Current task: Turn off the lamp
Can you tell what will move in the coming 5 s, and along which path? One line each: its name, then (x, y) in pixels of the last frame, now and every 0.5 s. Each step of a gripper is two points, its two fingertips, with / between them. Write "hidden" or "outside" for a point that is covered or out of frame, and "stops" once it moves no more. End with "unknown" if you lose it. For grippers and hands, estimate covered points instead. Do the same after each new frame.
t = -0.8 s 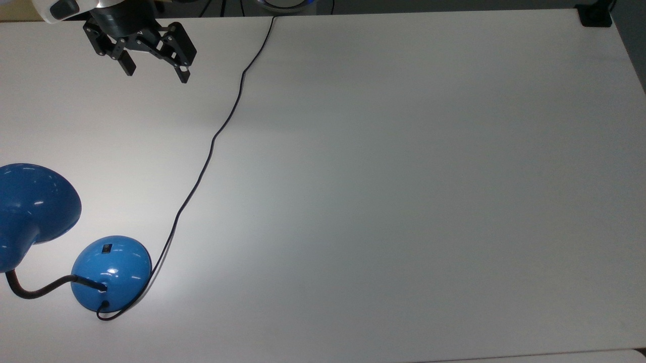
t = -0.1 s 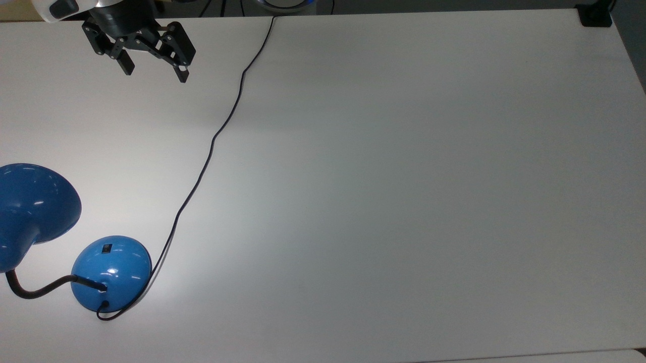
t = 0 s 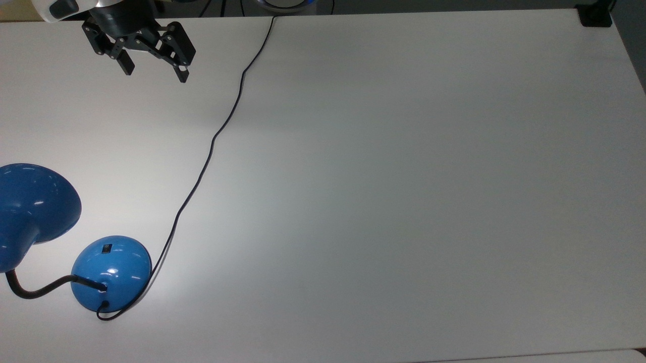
gripper: (133, 72)/(183, 79) (133, 72)/(183, 79) (133, 72)/(183, 79) (133, 71)/(182, 78) (132, 71)/(182, 78) (131, 72)/(181, 79) (141, 91)/(163, 94) (142, 136)/(143, 136) (117, 192)/(118, 192) (105, 217)/(105, 217) (103, 230)/(103, 231)

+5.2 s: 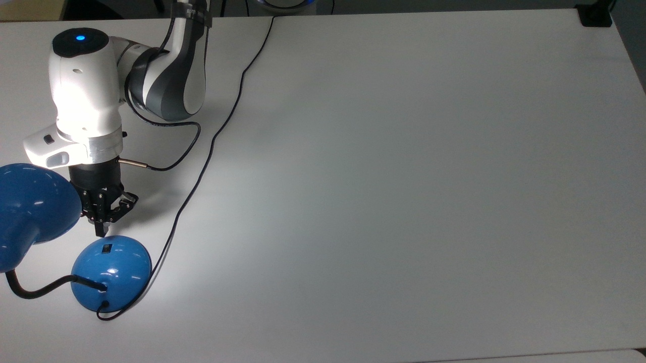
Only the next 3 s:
gripper: (102, 234)/(103, 234) (102, 240)/(103, 240) (104, 245)/(105, 245) (105, 245)/(106, 245) (106, 243)/(106, 243) (147, 139)/(156, 139) (173, 40)/(225, 41)

